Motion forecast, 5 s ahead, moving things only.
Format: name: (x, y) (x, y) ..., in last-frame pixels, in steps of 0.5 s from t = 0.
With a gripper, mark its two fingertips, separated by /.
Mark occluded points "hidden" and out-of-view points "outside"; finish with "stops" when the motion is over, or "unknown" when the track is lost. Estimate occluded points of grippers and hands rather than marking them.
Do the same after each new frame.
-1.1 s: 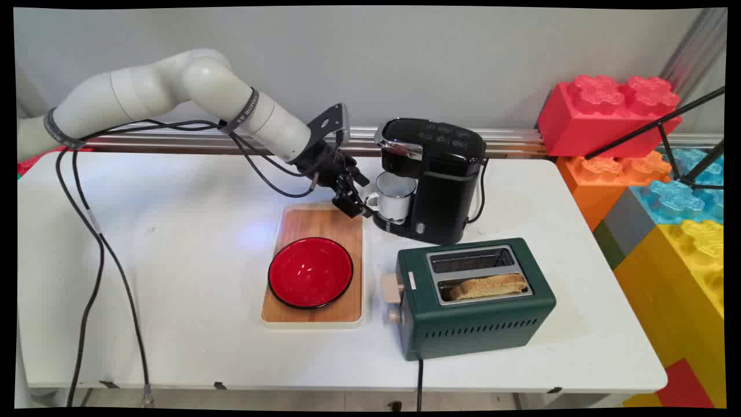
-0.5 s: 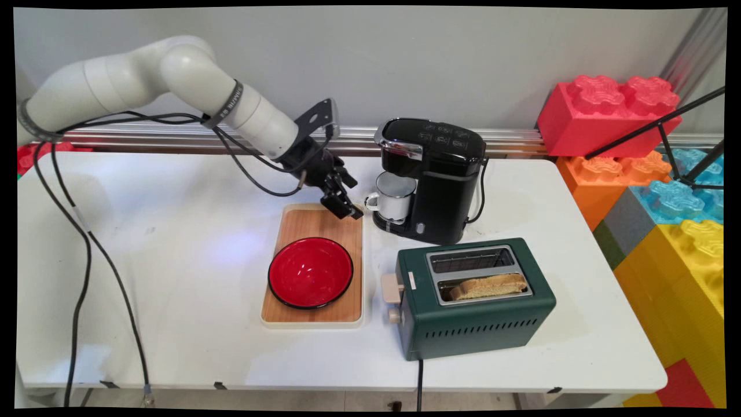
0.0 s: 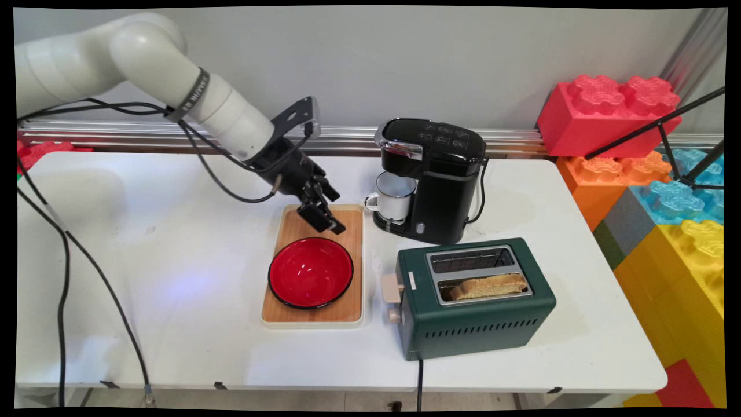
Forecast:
black robot gripper: (342, 229)/(337, 197) (342, 258)/(338, 221) (338, 288)/(339, 242) (339, 301)/(340, 259) (343, 288)/(346, 283) (353, 284)/(356, 279) (360, 283)/(364, 277) (371, 285)/(374, 279) (378, 286)/(382, 280) (385, 286)/(388, 281) (392, 287)/(395, 281)

